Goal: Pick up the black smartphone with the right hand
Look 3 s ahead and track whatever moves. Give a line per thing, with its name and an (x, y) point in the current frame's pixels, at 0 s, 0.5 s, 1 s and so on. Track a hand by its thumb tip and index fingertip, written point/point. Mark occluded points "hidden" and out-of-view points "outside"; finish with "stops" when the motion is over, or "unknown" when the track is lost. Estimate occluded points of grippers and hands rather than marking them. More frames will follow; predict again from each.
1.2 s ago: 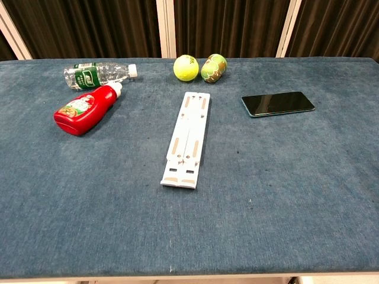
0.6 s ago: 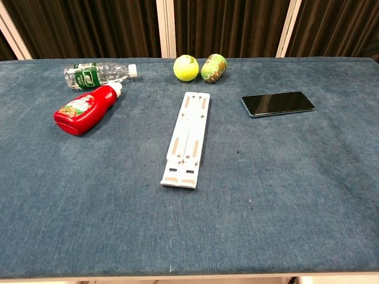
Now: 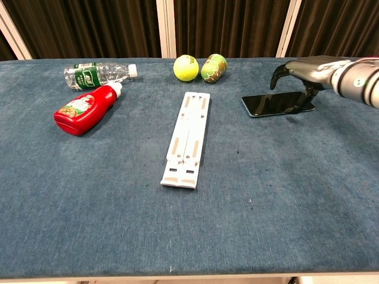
right robot hand: (287, 111)/(272, 88) (280, 115)/(265, 94) (279, 112)/(264, 98) (284, 104)/(268, 95) (285, 101)/(266, 93) (281, 103)/(258, 95) (294, 79)/(268, 59)

